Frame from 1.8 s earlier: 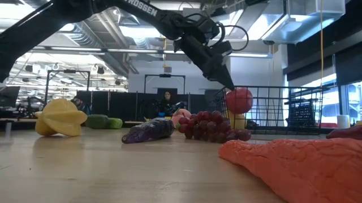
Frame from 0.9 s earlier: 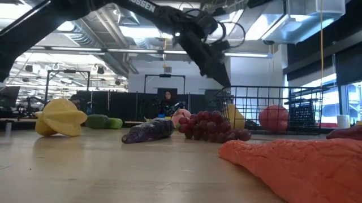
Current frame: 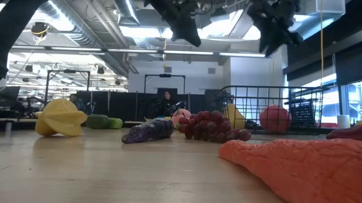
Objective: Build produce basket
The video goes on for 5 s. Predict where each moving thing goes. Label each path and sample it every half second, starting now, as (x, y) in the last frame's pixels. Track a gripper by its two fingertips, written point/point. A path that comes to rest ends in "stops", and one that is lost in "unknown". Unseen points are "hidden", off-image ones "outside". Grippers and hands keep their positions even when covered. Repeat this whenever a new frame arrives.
red apple: (275, 118) (269, 119) (269, 119) (267, 119) (265, 120) (268, 120) stops
robot's left gripper: (201, 45)/(202, 44) (197, 40)/(198, 39) (196, 40)/(198, 39) (196, 40)/(197, 39) (196, 41)/(197, 39) (196, 41)/(197, 39) (196, 41)/(197, 39) (169, 58)/(171, 56) (135, 62)/(138, 61) (105, 55)/(109, 54) (79, 74)/(84, 73)
robot's right gripper: (261, 53)/(265, 57) (264, 89)/(269, 92) (263, 105)/(269, 107) (260, 108)/(266, 110) (259, 109)/(264, 110) (258, 107)/(263, 108) (269, 96)/(275, 96) (263, 65)/(266, 67) (259, 47)/(260, 50) (259, 46)/(260, 49) (257, 44)/(257, 47)

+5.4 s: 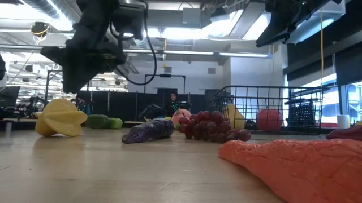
yellow starfruit: (61, 118) (62, 118) (60, 118) (113, 96) (148, 66) (184, 37) (199, 24) (199, 24) (199, 26) (201, 27) (202, 27)
robot's left gripper: (69, 93)/(74, 93) (67, 106)/(72, 106) (66, 110)/(67, 110) (115, 85)/(115, 85) (158, 56)/(158, 56) (189, 26)/(189, 26) (193, 18)/(193, 18) (193, 18)/(193, 18) (194, 21)/(194, 21) (193, 23)/(194, 21) (191, 26)/(194, 23)
robot's right gripper: (256, 43)/(256, 46) (256, 43)/(256, 46) (254, 41)/(255, 44) (254, 41)/(254, 44) (252, 40)/(253, 43) (235, 20)/(235, 25) (215, 20)/(215, 24) (208, 20)/(208, 25) (206, 23)/(206, 24) stops

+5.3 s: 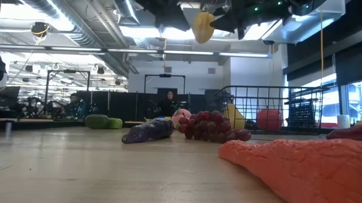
red apple: (270, 120) (270, 120) (270, 120) (273, 120) (277, 120) stops
yellow starfruit: (204, 27) (223, 55) (242, 83) (250, 101) (252, 113) (252, 117) stops
robot's left gripper: (188, 29)/(190, 27) (186, 30)/(188, 29) (186, 30)/(188, 29) (186, 30)/(188, 29) (186, 30)/(188, 29) (186, 30)/(188, 29) (185, 32)/(187, 31) (177, 44)/(179, 42) (157, 60)/(161, 56) (120, 70)/(125, 68) (105, 75)/(108, 73)
robot's right gripper: (211, 25)/(211, 25) (239, 44)/(240, 44) (252, 81)/(252, 81) (256, 96)/(256, 96) (257, 110)/(257, 110) (256, 112)/(259, 113) (249, 104)/(254, 106) (244, 78)/(248, 79) (240, 41)/(240, 43) (246, 31)/(245, 34) (240, 26)/(237, 30)

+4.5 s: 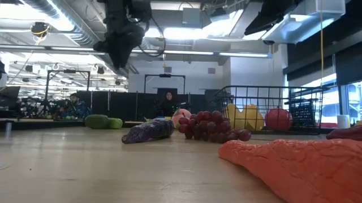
robot's left gripper: (120, 70)/(125, 68) (105, 75)/(108, 73) (93, 88)/(93, 86) (98, 88)/(99, 85) (98, 88)/(99, 86) (99, 90)/(101, 87) (103, 104)/(106, 102) (100, 112)/(102, 112) (100, 117)/(101, 117) (104, 117)/(106, 115) (98, 106)/(97, 103)
robot's right gripper: (246, 31)/(245, 34) (240, 26)/(237, 30) (211, 38)/(211, 43) (208, 50)/(208, 53) stops

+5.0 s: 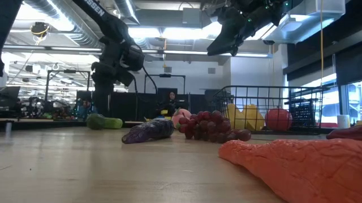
dark green avocado: (96, 121) (96, 121) (100, 122) (102, 122) (102, 121) (98, 121) (95, 121) (94, 121) (94, 121) (99, 120) (119, 110)
robot's left gripper: (98, 106)/(97, 103) (99, 109)/(90, 104) (99, 115)/(87, 111) (107, 111)/(96, 109) (108, 116)/(97, 114) (107, 120)/(95, 118) (106, 123)/(95, 121) (100, 127)/(91, 125) (102, 127)/(93, 125) (101, 126)/(98, 126) (117, 119)/(116, 118)

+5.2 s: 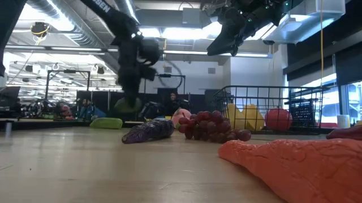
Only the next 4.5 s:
dark green avocado: (128, 105) (157, 79) (172, 68) (208, 50) (233, 64) (236, 82) (234, 88) stops
robot's left gripper: (133, 109)/(133, 108) (162, 81)/(163, 79) (178, 69)/(179, 64) (214, 43)/(215, 38) (241, 60)/(243, 54) (240, 82)/(243, 78) (238, 86)/(242, 82) stops
robot's right gripper: (208, 50)/(208, 53) (208, 50)/(208, 53) (213, 37)/(213, 42) (242, 42)/(244, 45) (253, 40)/(254, 43) (253, 56)/(255, 59) (241, 66)/(243, 68) (241, 66)/(243, 69) (243, 67)/(242, 68) (246, 75)/(243, 74)

